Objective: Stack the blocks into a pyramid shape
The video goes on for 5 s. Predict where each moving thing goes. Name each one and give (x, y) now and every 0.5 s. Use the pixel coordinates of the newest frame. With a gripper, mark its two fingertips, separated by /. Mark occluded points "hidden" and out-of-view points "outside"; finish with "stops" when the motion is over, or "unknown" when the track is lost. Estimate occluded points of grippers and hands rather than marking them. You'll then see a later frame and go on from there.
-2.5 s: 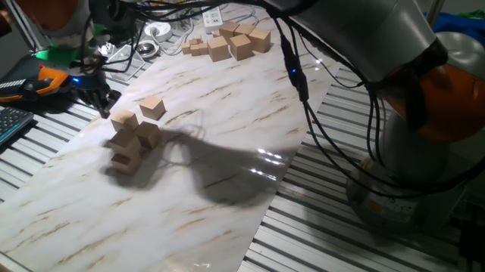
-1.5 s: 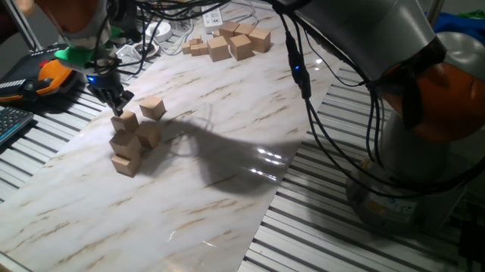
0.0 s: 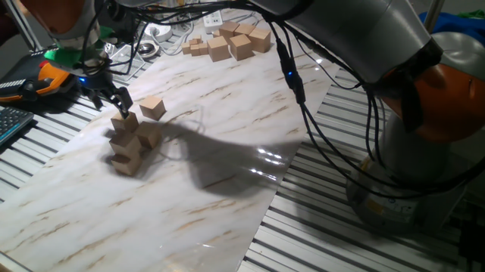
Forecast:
gripper: (99, 105)/(124, 114) (104, 107)/(123, 114) (101, 105)/(126, 115) (101, 105)/(127, 115) (102, 106)/(126, 116) (105, 106)/(126, 115) (106, 104)/(125, 113) (106, 105)/(126, 115) (106, 105)/(130, 116) (108, 108)/(131, 118) (111, 111)/(132, 119)

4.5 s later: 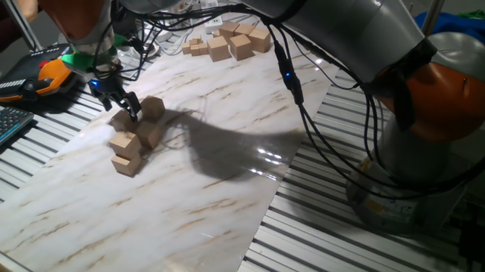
wooden cube: (124, 122) (124, 122) (124, 122) (125, 121) (122, 118) (118, 108) (121, 106) (126, 110) (130, 115) stops
gripper: (108, 108)/(131, 118) (111, 111)/(132, 119) (114, 114)/(132, 121) (117, 116)/(131, 121) (115, 113)/(128, 118) (108, 102)/(122, 107) (112, 98)/(127, 102) (119, 103)/(134, 107) (122, 107)/(136, 112) stops

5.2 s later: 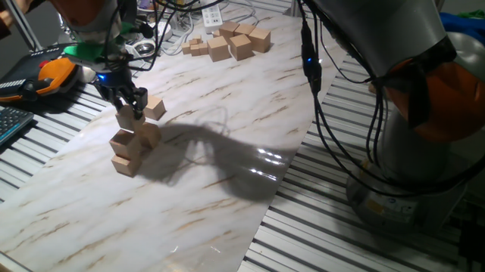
wooden cube: (130, 118) (132, 118) (134, 118) (137, 118) (138, 120) (137, 125) (137, 127) stops
gripper: (122, 111)/(137, 115) (123, 110)/(137, 115) (123, 110)/(138, 115) (128, 111)/(143, 116) (130, 113)/(144, 118) (129, 117)/(143, 123) (129, 119)/(143, 124) (129, 121)/(143, 126) stops

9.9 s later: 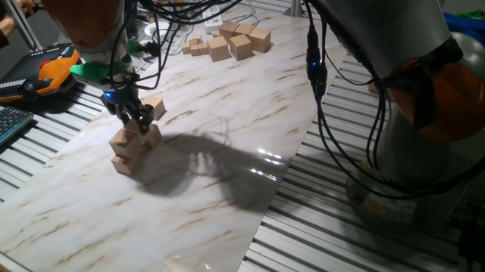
gripper: (129, 124)/(143, 129) (129, 124)/(143, 130) (130, 125)/(144, 130) (126, 123)/(146, 130) (123, 119)/(148, 129) (122, 117)/(149, 126) (122, 111)/(150, 120) (126, 100)/(155, 107) (134, 94)/(163, 100) stops

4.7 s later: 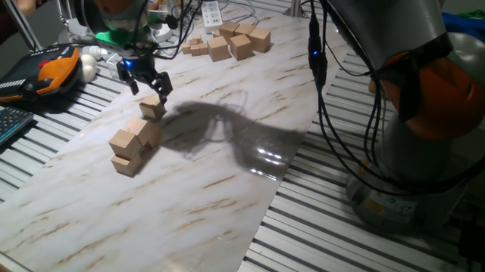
wooden cube: (152, 107) (152, 107) (152, 107) (152, 107) (152, 107) (152, 107) (152, 107) (152, 107) (150, 107) (140, 106) (132, 102)
gripper: (136, 92)/(162, 101) (137, 92)/(162, 102) (137, 94)/(161, 104) (138, 95)/(161, 105) (138, 96)/(162, 106) (139, 99)/(163, 108) (141, 100)/(164, 109) (143, 104)/(163, 110) (143, 103)/(157, 107) (135, 102)/(149, 106) (124, 101)/(139, 106)

